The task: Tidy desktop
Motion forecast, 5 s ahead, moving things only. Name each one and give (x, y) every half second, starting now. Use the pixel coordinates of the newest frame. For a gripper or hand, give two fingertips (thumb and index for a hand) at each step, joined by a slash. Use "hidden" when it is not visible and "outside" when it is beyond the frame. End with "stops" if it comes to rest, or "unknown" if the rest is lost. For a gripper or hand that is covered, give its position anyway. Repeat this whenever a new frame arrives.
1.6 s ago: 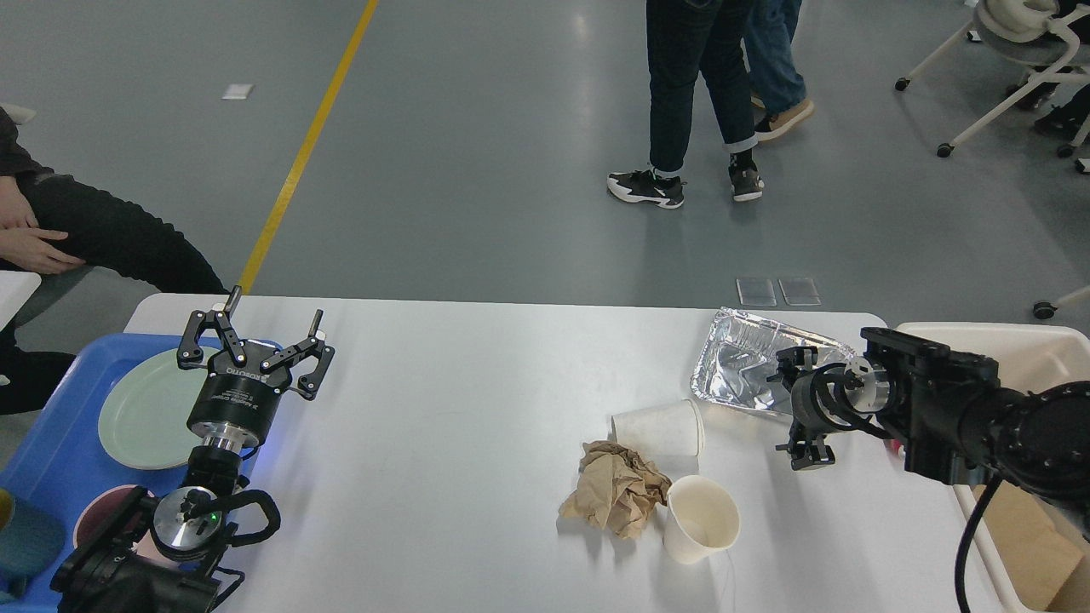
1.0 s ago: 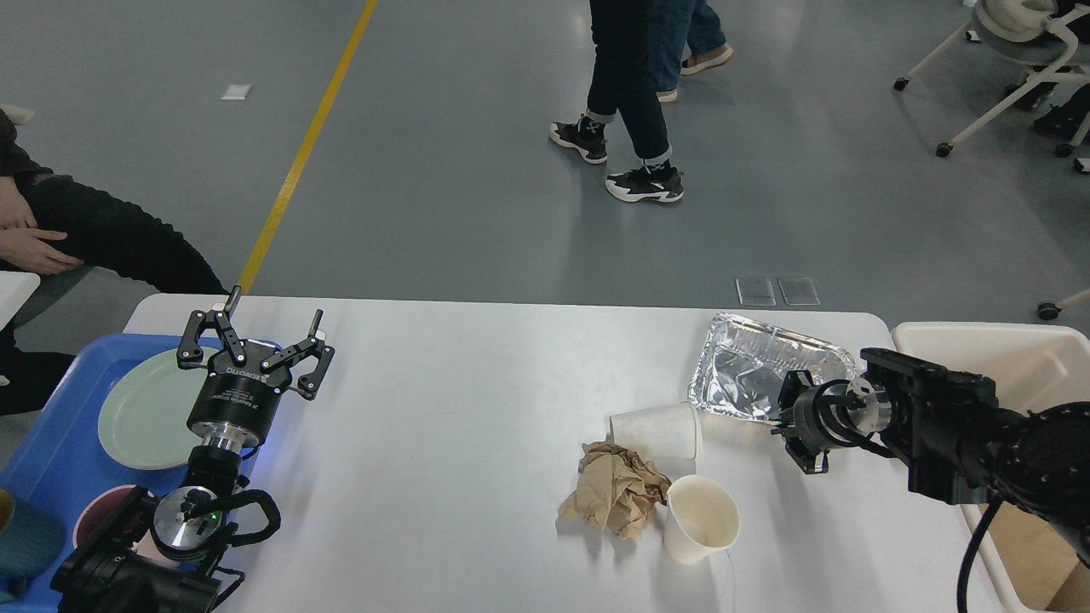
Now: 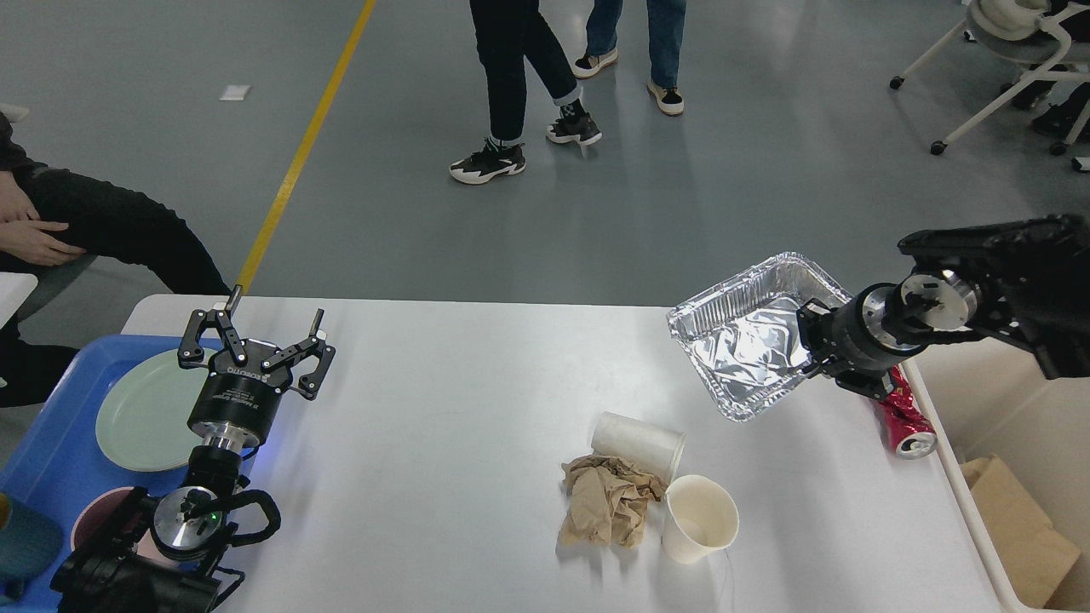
aluminum foil tray: (765, 335) (866, 399) (991, 412) (1054, 409) (1063, 448) (1053, 480) (1036, 512) stops
human hand: (68, 225)/(83, 250) (69, 210)/(86, 234) (62, 200)/(78, 221) (40, 192)/(58, 212) (23, 188)/(44, 207) (19, 186)/(39, 205) stops
robot's right gripper: (810, 369)/(810, 369) (933, 408)/(933, 408) (1071, 429)/(1071, 429) outside outside outside outside outside (1050, 362)/outside (885, 300)/(984, 307) (802, 346)/(905, 363)

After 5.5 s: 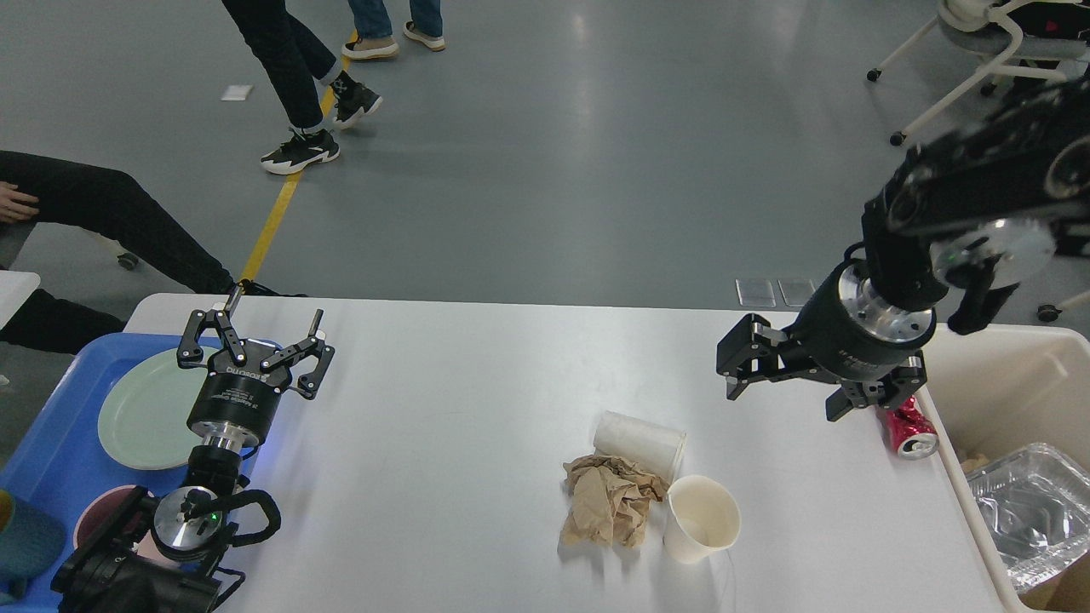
white paper cup: (700, 519) (699, 518) (698, 517) (696, 514) (751, 452) (836, 363) (951, 373) (1067, 437) (1067, 485) (1018, 540) (1008, 548)
robot's right gripper: (734, 389)/(826, 405) (708, 495)/(784, 514) (714, 539)/(714, 539) (712, 535)/(712, 535) (765, 491)/(765, 491) (863, 382)/(863, 382) (1041, 368)/(1041, 368) outside outside (1066, 500)/outside (1062, 418)/outside

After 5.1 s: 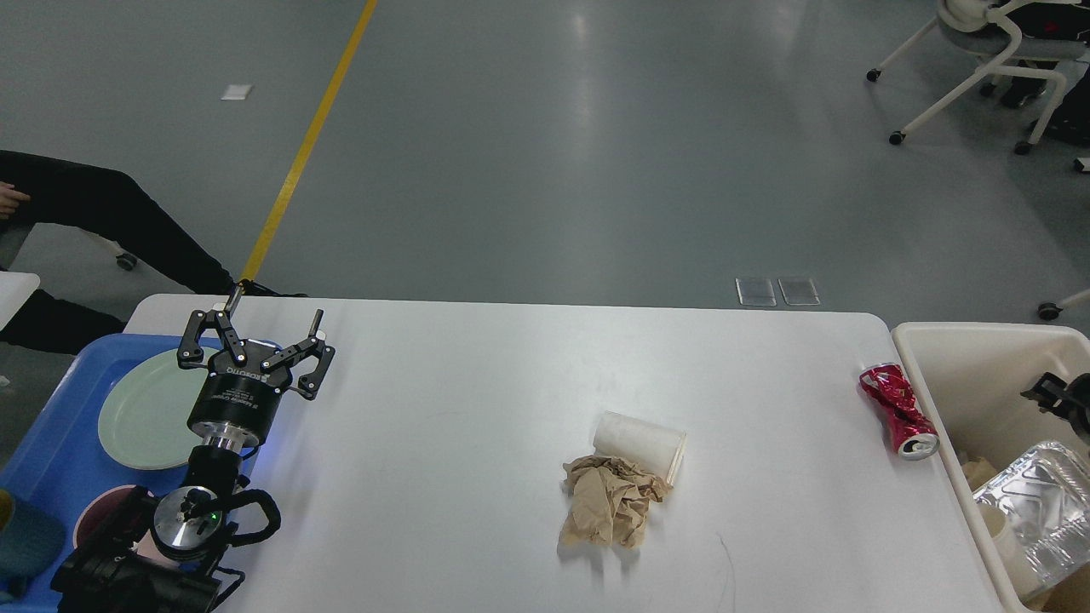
crumpled brown paper: (611, 499) (611, 499) (611, 499) (611, 499) (611, 499) (608, 500) (602, 499) (601, 500) (739, 405) (904, 322) (1054, 419)
robot's right gripper: (1049, 407)/outside (918, 346)/(1010, 367) (782, 371)/(885, 372) (660, 410)/(747, 416) (560, 470)/(630, 487) (567, 497)/(634, 508) (599, 526)/(599, 526) (609, 524)/(609, 524) (773, 423)/(773, 423) (913, 351)/(913, 351) outside

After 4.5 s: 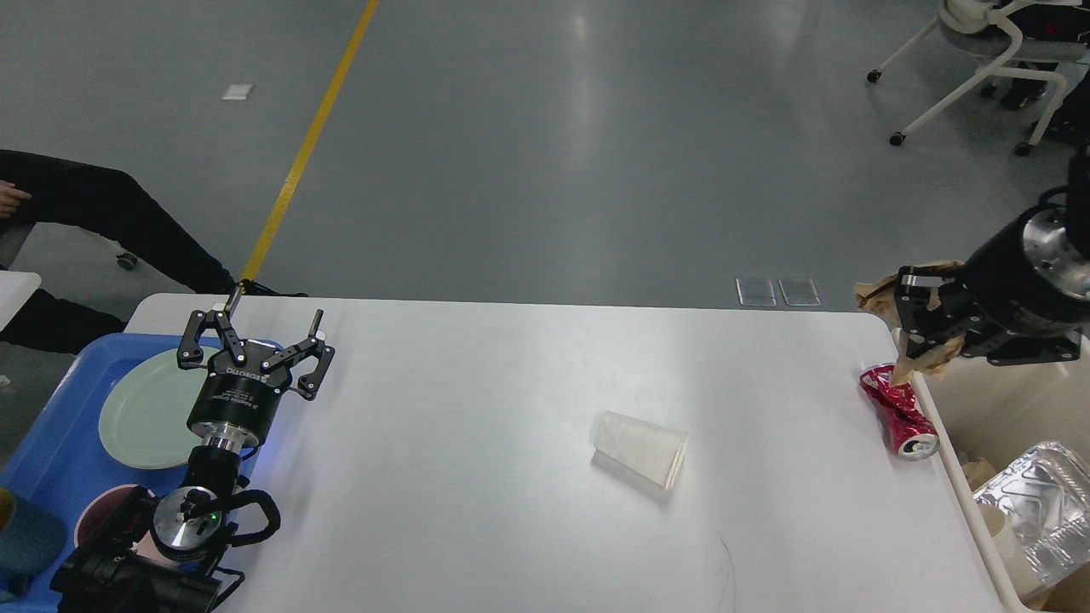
crumpled brown paper: (911, 318) (1060, 424) (1066, 456) (1056, 487) (1029, 507) (1026, 500) (1025, 499) (1025, 499) (1025, 499) (1025, 499) hidden
robot's right gripper: (919, 352)/(919, 352) outside (1067, 490)/(1067, 490) (1022, 494)/outside (1023, 498)/outside (1014, 440)/outside (905, 339)/(1004, 351) (774, 380)/(875, 367) (645, 373)/(722, 345) (616, 463)/(659, 413) (619, 477)/(662, 432)

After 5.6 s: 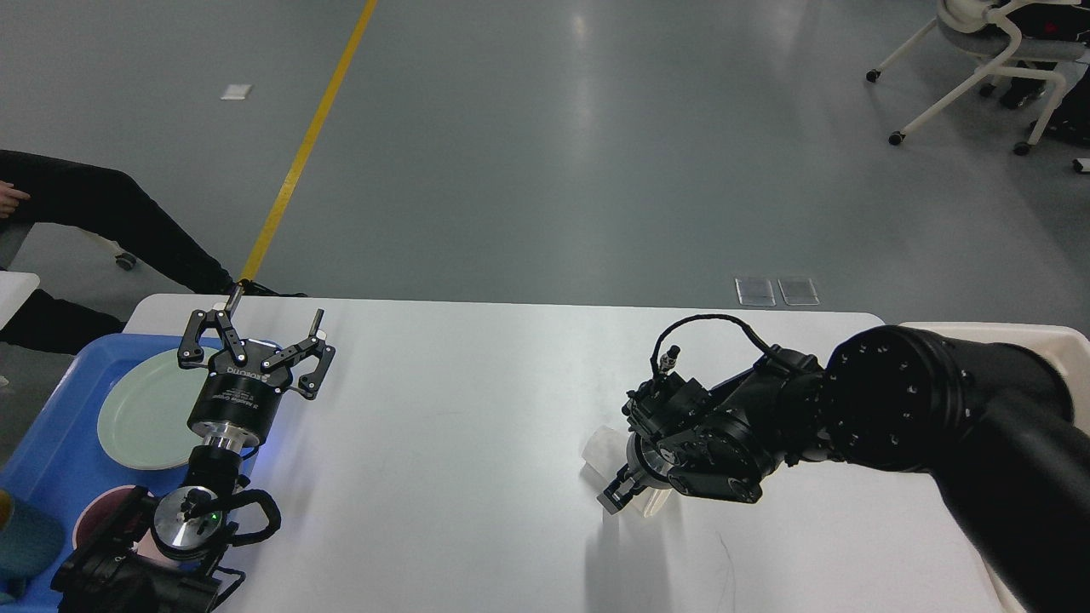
translucent white cup: (628, 472) (624, 463) (647, 418) (862, 385) (993, 371) hidden hidden (1076, 504) hidden hidden hidden
human hand: (12, 186)/(29, 198) (12, 186)/(29, 197) (12, 186)/(30, 196) (9, 187)/(27, 199) (14, 184)/(33, 196) (19, 180)/(37, 192) (7, 162)/(27, 175) (7, 169)/(24, 172) (13, 164)/(22, 171) (9, 159)/(18, 169) (11, 154)/(19, 164)
robot's right gripper: (628, 482)/(645, 465) (624, 477)/(624, 477) (635, 418)/(635, 418) (869, 376)/(869, 376) (1004, 361)/(1004, 361) outside outside (1050, 504)/outside (1040, 506)/outside (1022, 422)/outside (907, 312)/(1015, 321)

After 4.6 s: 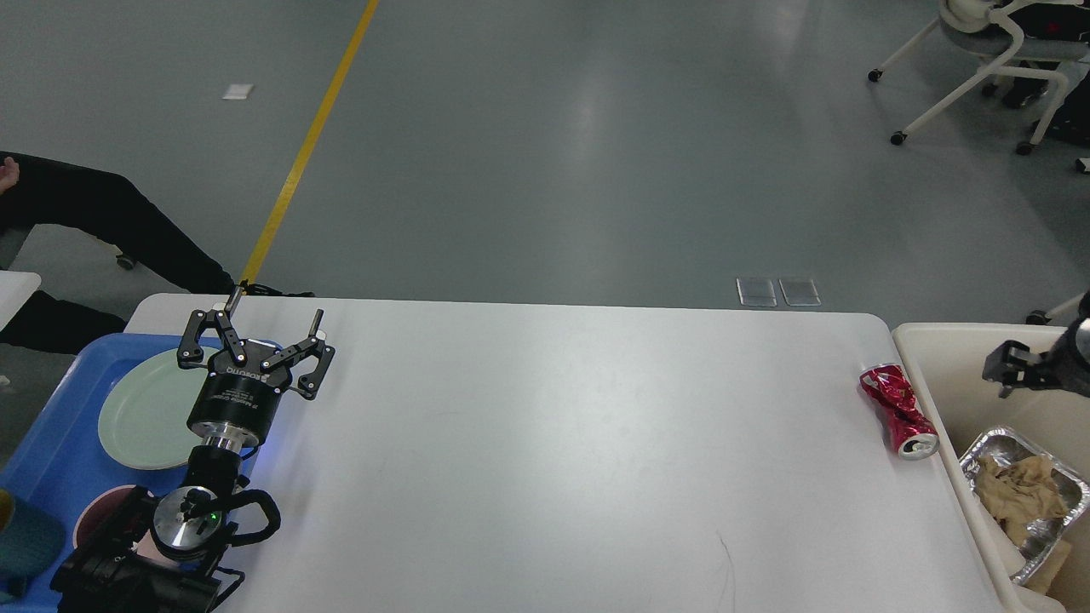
crushed red can: (898, 410) (898, 410) (898, 410) (898, 410) (898, 410) (898, 410) (899, 412) (918, 392) (955, 359) hidden hidden
robot's right gripper: (1010, 396)/outside (894, 315)/(1005, 321) (870, 321)/(977, 329) (916, 339)/(997, 347) (871, 427)/(934, 414) (879, 436)/(940, 419) (904, 443)/(910, 442) (911, 461)/(911, 461) (947, 404)/(947, 404) (1074, 403)/(1074, 403) outside

